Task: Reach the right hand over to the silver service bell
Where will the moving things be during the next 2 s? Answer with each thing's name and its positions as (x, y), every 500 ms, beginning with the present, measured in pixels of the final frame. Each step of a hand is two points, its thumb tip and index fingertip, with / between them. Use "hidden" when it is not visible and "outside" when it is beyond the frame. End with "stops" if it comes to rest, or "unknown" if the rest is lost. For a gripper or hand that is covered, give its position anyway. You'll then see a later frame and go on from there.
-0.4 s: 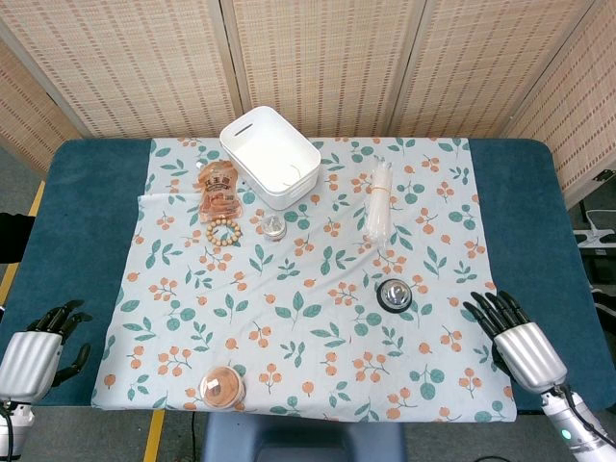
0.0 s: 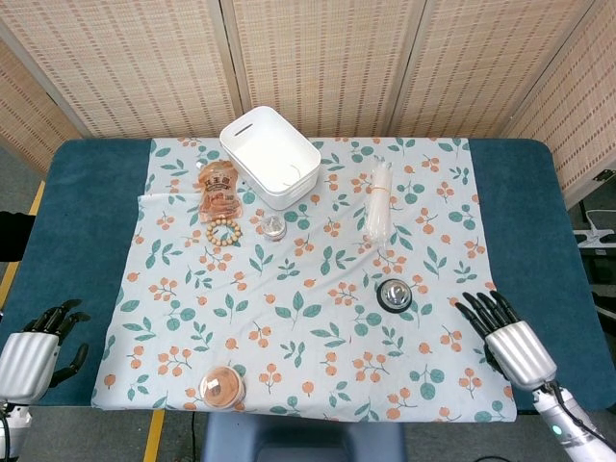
right robot hand: (486, 344)/(456, 304) (427, 317)/(398, 288) (404, 309)/(376, 281) (397, 306)/(369, 277) (417, 305)/(386, 275)

